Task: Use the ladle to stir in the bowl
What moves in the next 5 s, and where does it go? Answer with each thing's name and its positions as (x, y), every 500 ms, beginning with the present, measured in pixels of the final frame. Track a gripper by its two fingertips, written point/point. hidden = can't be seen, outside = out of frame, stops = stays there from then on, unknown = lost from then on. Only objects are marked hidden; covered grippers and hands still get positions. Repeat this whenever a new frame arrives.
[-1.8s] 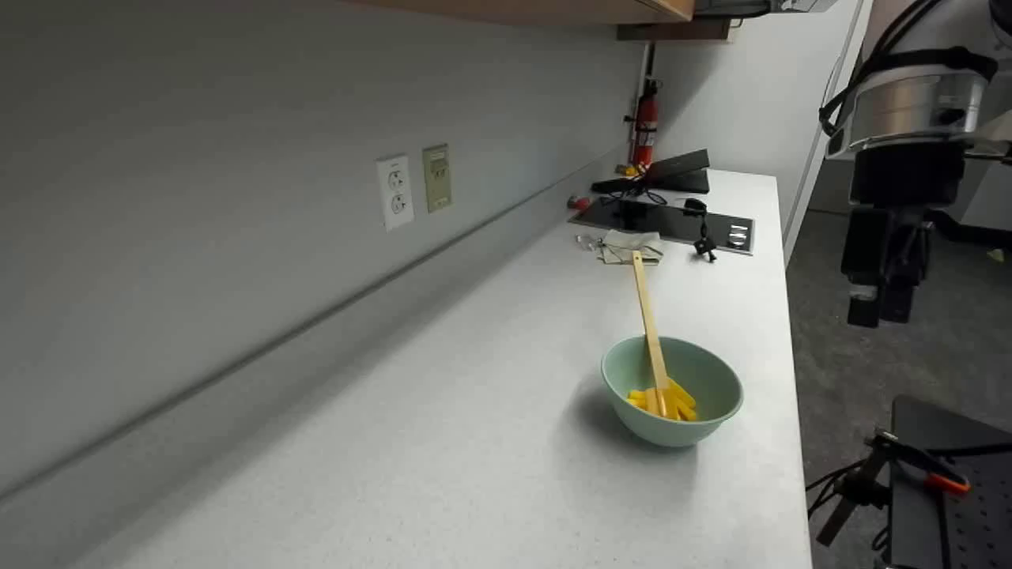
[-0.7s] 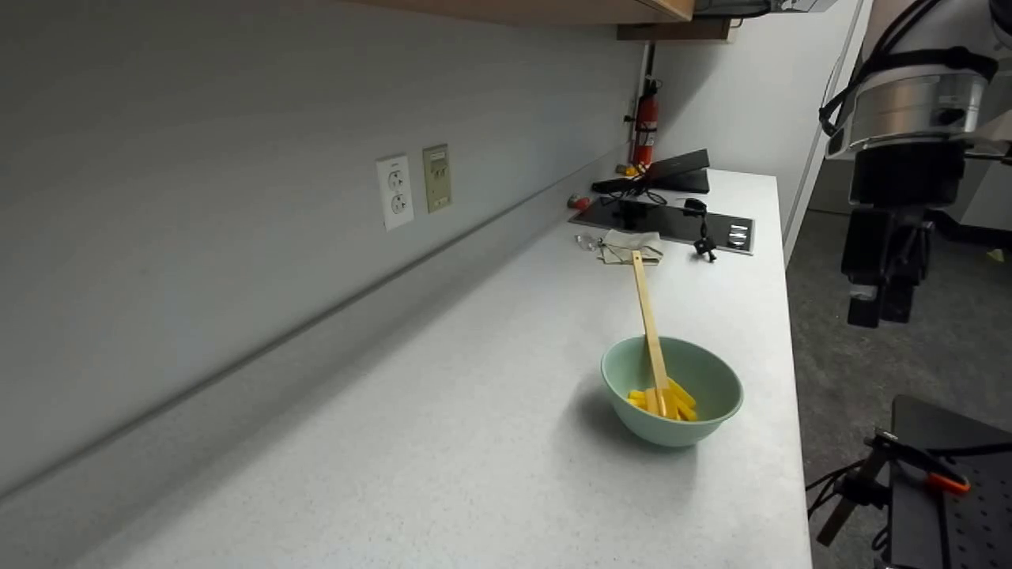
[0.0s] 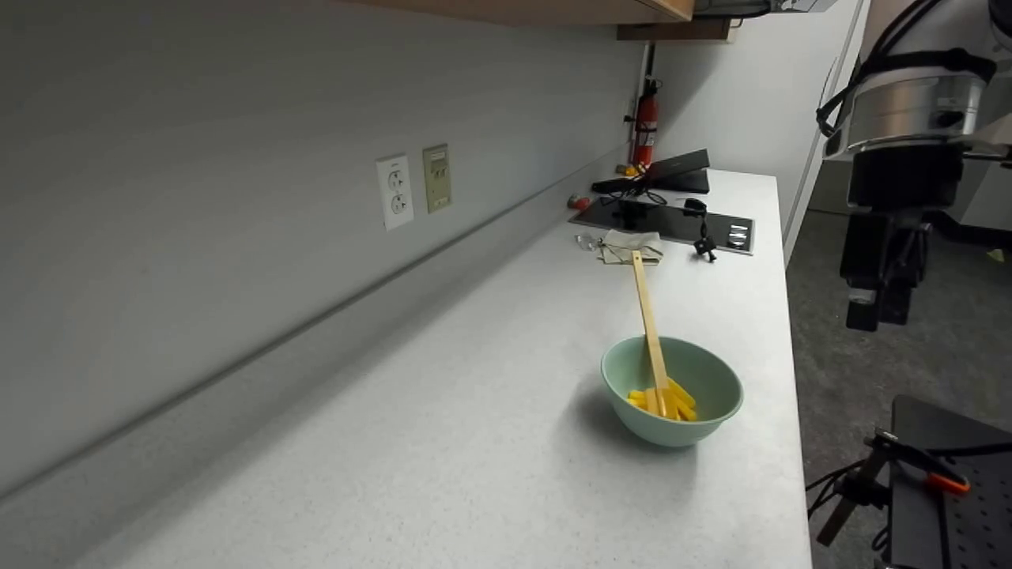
gripper: (893, 320)/(863, 328) (840, 309)/(810, 319) (838, 310)/(809, 320) (816, 296)/(778, 301) (759, 273)/(713, 270) (747, 272)/(701, 267) (741, 265)/(693, 258) (709, 239)/(657, 227) (687, 248)/(633, 238) (675, 263)/(621, 255) (678, 264)/(623, 257)

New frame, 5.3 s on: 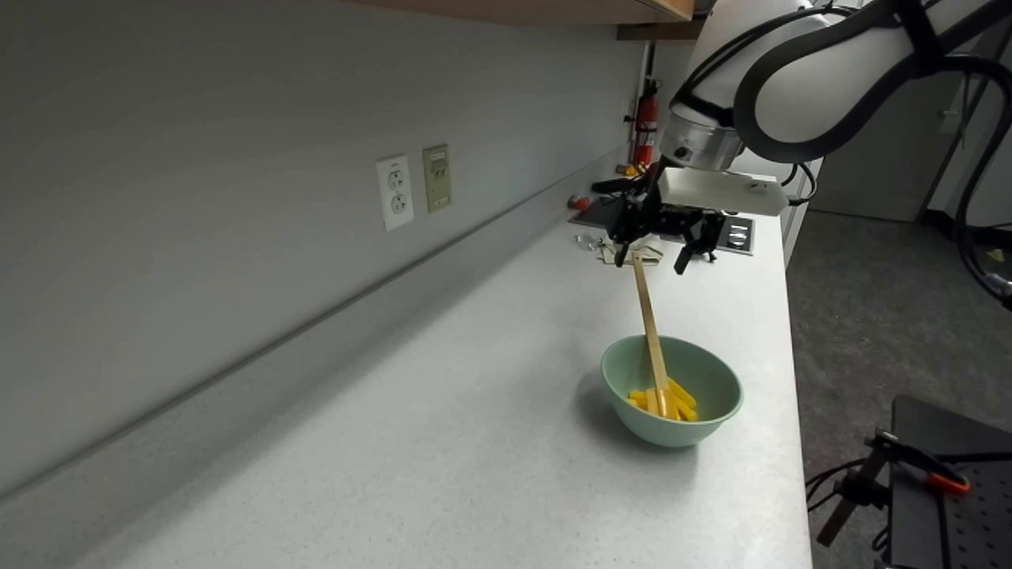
gripper: (676, 271)/(621, 265) (670, 271)/(616, 268) (661, 270)/(609, 268) (647, 281)/(618, 280) (633, 281)/(627, 281) (623, 274)/(618, 274) (627, 269)/(622, 269) (641, 266)/(636, 266) (651, 245)/(646, 245) (641, 251)/(636, 251) (642, 261)/(637, 261)

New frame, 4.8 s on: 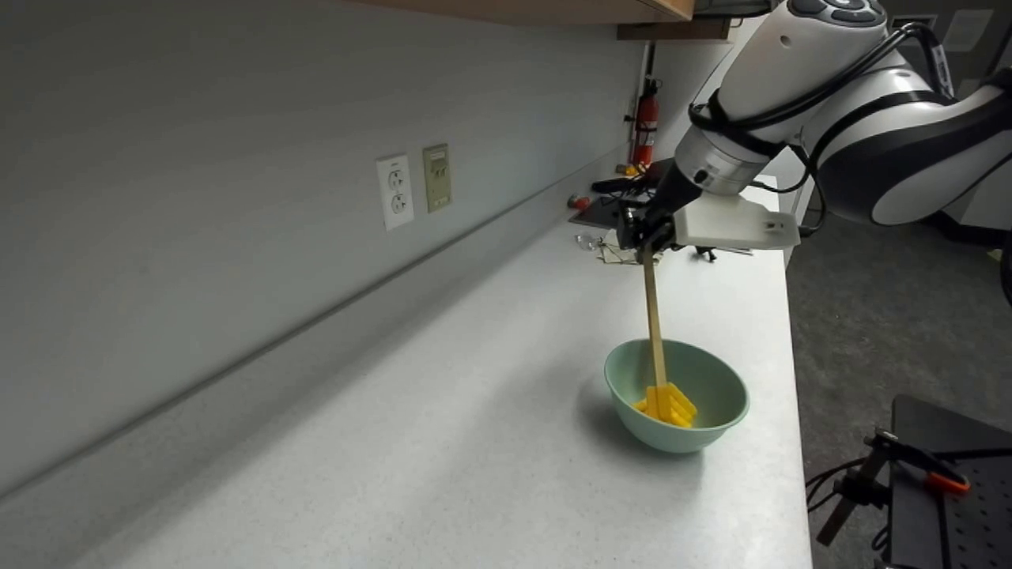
yellow spatula with wooden handle: (656, 338) (666, 339) (674, 321) (665, 326) (661, 325) (660, 321) stops
gripper: (639, 260)/(634, 260) (648, 259)/(643, 259) (655, 239)/(650, 239) (649, 240)/(644, 240) (633, 250)/(628, 250) (636, 243)/(631, 244) (639, 228)/(634, 228) (635, 220)/(630, 220) (633, 232)/(628, 232) (644, 215)/(639, 216) (643, 217)/(638, 217)

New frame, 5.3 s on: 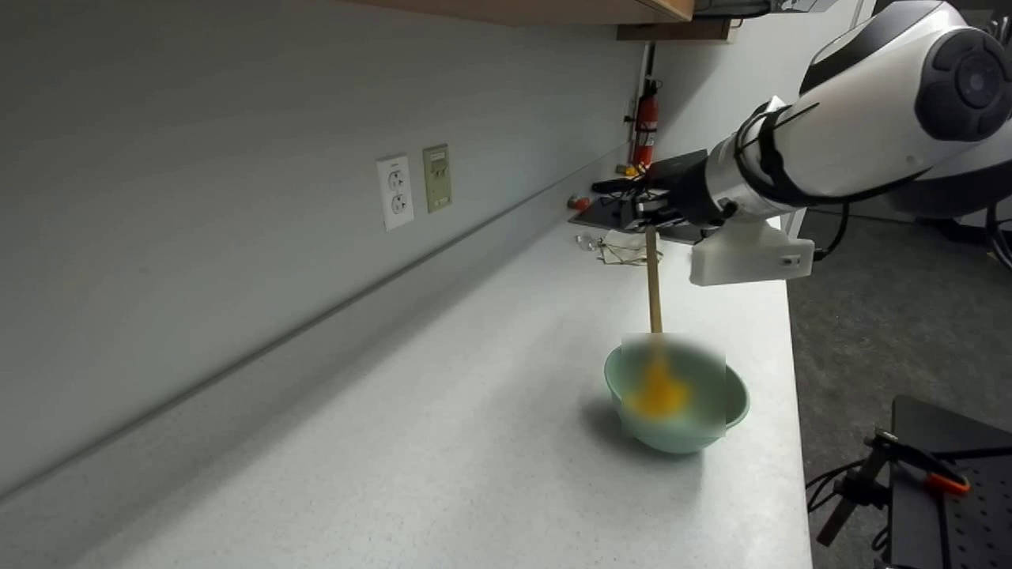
yellow spatula with wooden handle: (655, 318) (656, 325) (663, 305) (653, 306) (643, 307) (639, 283) (632, 301) (636, 313) (644, 318) (645, 309) (649, 320)
yellow toy fries: (656, 397) (663, 408) (655, 390) (652, 392) (649, 393) (655, 399) (655, 405) (662, 408) (671, 411) stops
gripper: (638, 225)/(633, 226) (634, 233)/(629, 233) (640, 210)/(635, 211) (630, 233)/(626, 234) (624, 223)/(619, 223) (617, 186)/(613, 186) (615, 207)/(610, 207) (622, 241)/(618, 240) (625, 232)/(621, 232) (626, 222)/(621, 223) (625, 244)/(621, 244)

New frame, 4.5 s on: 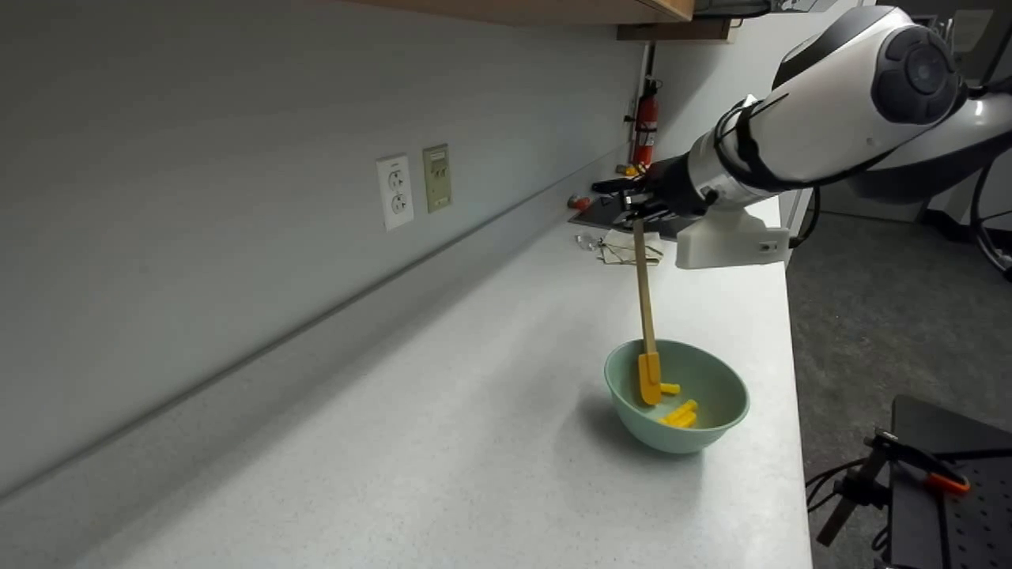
yellow spatula with wooden handle: (645, 308) (649, 319) (652, 329) (652, 327) (650, 325) (650, 333) (650, 335) (645, 316) (646, 330) stops
gripper: (625, 222)/(621, 222) (625, 244)/(621, 244) (626, 246)/(621, 245) (628, 250)/(623, 249) (626, 230)/(622, 231) (620, 256)/(616, 255) (618, 258)/(614, 258) (618, 222)/(613, 222) (618, 252)/(613, 252) (618, 256)/(614, 256) (624, 257)/(619, 257)

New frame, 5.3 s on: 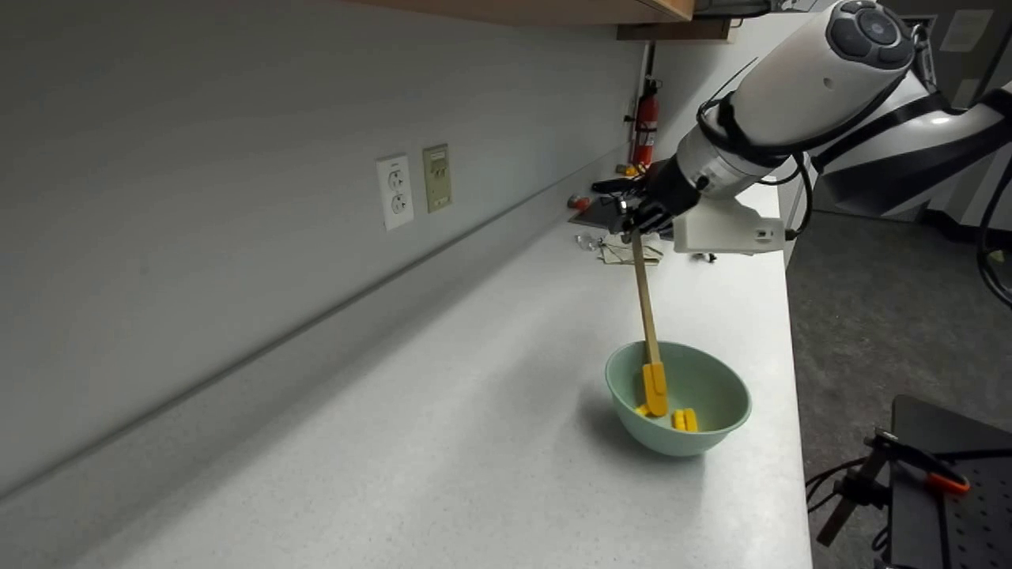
gripper: (624, 240)/(619, 240) (620, 222)/(615, 223) (619, 244)/(615, 244) (617, 247)/(612, 247) (619, 232)/(614, 232) (616, 224)/(612, 224) (613, 262)/(609, 261) (611, 232)/(606, 232) (610, 234)/(605, 234) (617, 252)/(612, 252) (623, 224)/(618, 225)

